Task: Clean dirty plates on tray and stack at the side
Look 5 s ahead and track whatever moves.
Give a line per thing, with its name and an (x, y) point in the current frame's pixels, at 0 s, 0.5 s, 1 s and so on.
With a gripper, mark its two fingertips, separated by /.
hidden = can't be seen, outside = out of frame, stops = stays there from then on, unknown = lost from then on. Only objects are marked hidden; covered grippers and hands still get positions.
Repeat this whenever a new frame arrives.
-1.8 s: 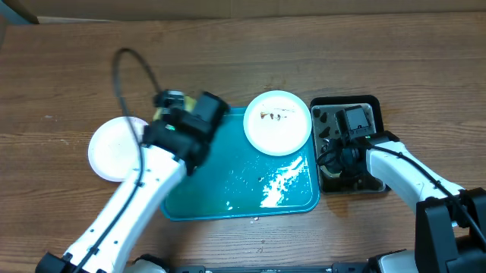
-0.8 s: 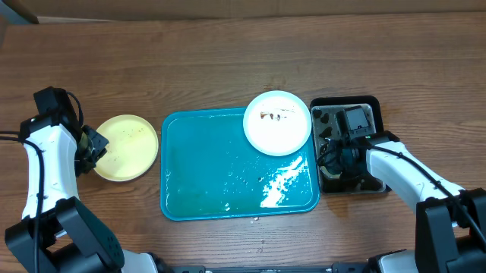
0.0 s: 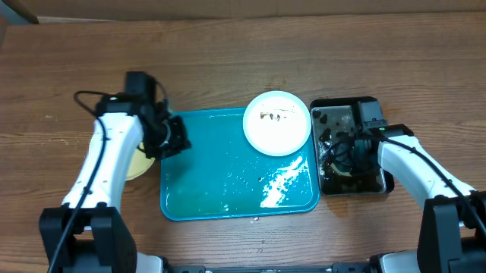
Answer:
white plate: (277, 123) (273, 125) (273, 125) (273, 125) (273, 125) (273, 125) (273, 125) (278, 139) (262, 149) (245, 158) (248, 168)
green and yellow sponge: (342, 162) (331, 170) (339, 177) (335, 173) (334, 174) (339, 149) (340, 143) (340, 144) (344, 146) (337, 145) (285, 152)
black water tub: (351, 146) (352, 148) (361, 155) (357, 151) (356, 151) (356, 153) (356, 153) (361, 153) stops
robot's left gripper: (182, 150)/(191, 146) (192, 153)/(201, 151) (191, 153)/(201, 150) (191, 153)/(200, 150) (190, 154)/(201, 151) (210, 148)/(224, 143) (250, 154)/(261, 149) (259, 161)/(260, 160) (227, 169)/(227, 169) (212, 163)/(212, 163) (215, 168)/(215, 168)
robot's right gripper: (347, 162)/(347, 162) (335, 171)/(335, 171) (341, 175)/(341, 175) (337, 172)/(337, 172) (337, 173)/(337, 173) (344, 144)/(344, 144) (344, 145)/(344, 145) (344, 147)/(344, 147) (345, 148)/(345, 148) (338, 147)/(338, 147) (284, 155)/(284, 155)

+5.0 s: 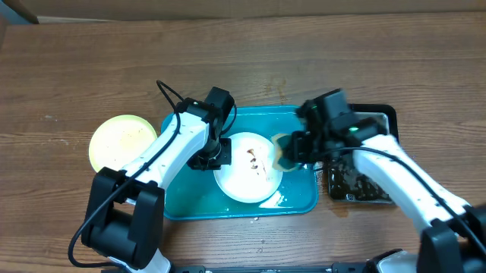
white plate: (248, 168) (256, 170) (261, 174) (267, 177) (269, 176) (270, 176) (270, 176) (270, 177) (270, 177) (264, 178) (247, 170)
green and yellow sponge: (285, 152) (260, 161) (259, 168) (265, 169) (266, 169) (267, 170) (267, 170) (280, 175) (290, 177) (301, 173) (334, 161)
robot's left gripper: (215, 168)/(215, 168) (222, 169)/(222, 169) (226, 170)/(226, 170) (229, 173)/(229, 173) (231, 176)/(231, 176) (232, 171)/(240, 170) (231, 170)/(241, 169) (235, 179)/(235, 179) (234, 181)/(234, 181) (234, 182)/(234, 182) (212, 175)/(212, 174)
robot's right gripper: (284, 155)/(284, 155) (258, 162)/(258, 162) (265, 171)/(265, 171) (267, 172)/(267, 172) (269, 172)/(269, 172) (270, 172)/(270, 172) (270, 172)/(270, 172) (272, 174)/(272, 174) (299, 180)/(299, 180) (303, 174)/(303, 174) (339, 159)/(339, 159)

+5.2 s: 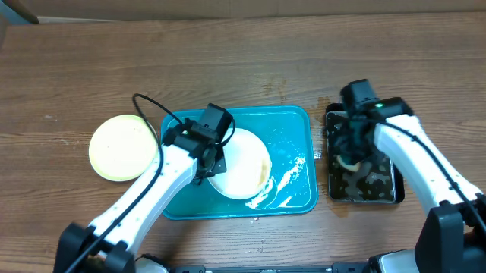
white plate: (238, 164) (218, 149) (210, 141) (209, 134) (207, 133) (204, 133) (198, 129) (189, 122) (188, 122) (189, 123) (172, 127)
green and yellow sponge: (349, 156) (351, 151) (335, 150) (328, 150) (325, 148) (322, 147) (322, 147) (323, 147) (340, 149) (344, 152) (345, 152)
black water tub: (364, 153) (364, 153) (361, 154) (354, 155) (352, 154) stops
robot's left gripper: (204, 167)/(204, 167) (182, 148)/(182, 148) (180, 138)/(180, 138) (182, 132)/(182, 132) (179, 129)/(179, 129) (179, 129)/(179, 129) (172, 121)/(172, 121) (165, 116)/(165, 116) (167, 117)/(167, 117) (168, 118)/(168, 118) (145, 131)/(145, 131)
robot's right gripper: (357, 155)/(357, 155) (358, 153)/(358, 153) (334, 151)/(334, 151) (328, 154)/(328, 154) (326, 156)/(326, 156) (321, 148)/(322, 148) (323, 149)/(324, 149) (323, 149)/(324, 149) (342, 149)/(345, 150) (337, 156)/(359, 158) (339, 147)/(363, 149)

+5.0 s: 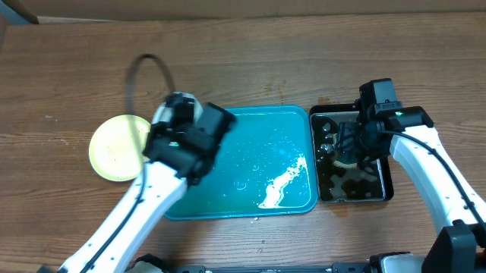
white plate: (175, 127) (133, 132) (125, 142) (125, 148) stops
robot's left gripper: (149, 130)/(149, 130) (93, 150)/(93, 150) (92, 161)/(95, 159) (96, 149)/(128, 123) (129, 177)/(167, 161) (127, 178)/(169, 170) (126, 184)/(170, 179) stops
robot's right gripper: (339, 146)/(363, 148) (338, 149)/(362, 151) (337, 149)/(362, 152) (329, 143)/(358, 147) (328, 150)/(364, 155) (345, 153)/(385, 156) (352, 155)/(393, 157) (351, 155)/(391, 157) (366, 162)/(408, 164) (366, 149)/(408, 145) (353, 155)/(392, 152)

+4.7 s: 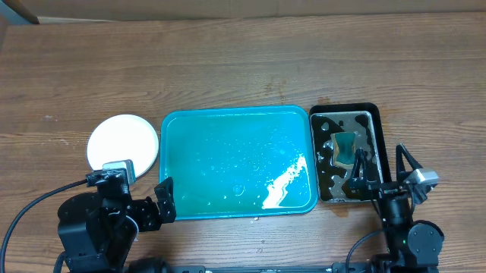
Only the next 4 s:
robot's left gripper: (127, 185)/(170, 180) (127, 185)/(170, 180) (127, 185)/(170, 180) (127, 185)/(170, 180) (127, 186)/(171, 183) (147, 173)/(186, 176) (148, 154)/(188, 160) (151, 159)/(190, 164) (151, 159)/(190, 164)
robot's right gripper: (359, 150)/(397, 147) (351, 156)/(391, 152) stops

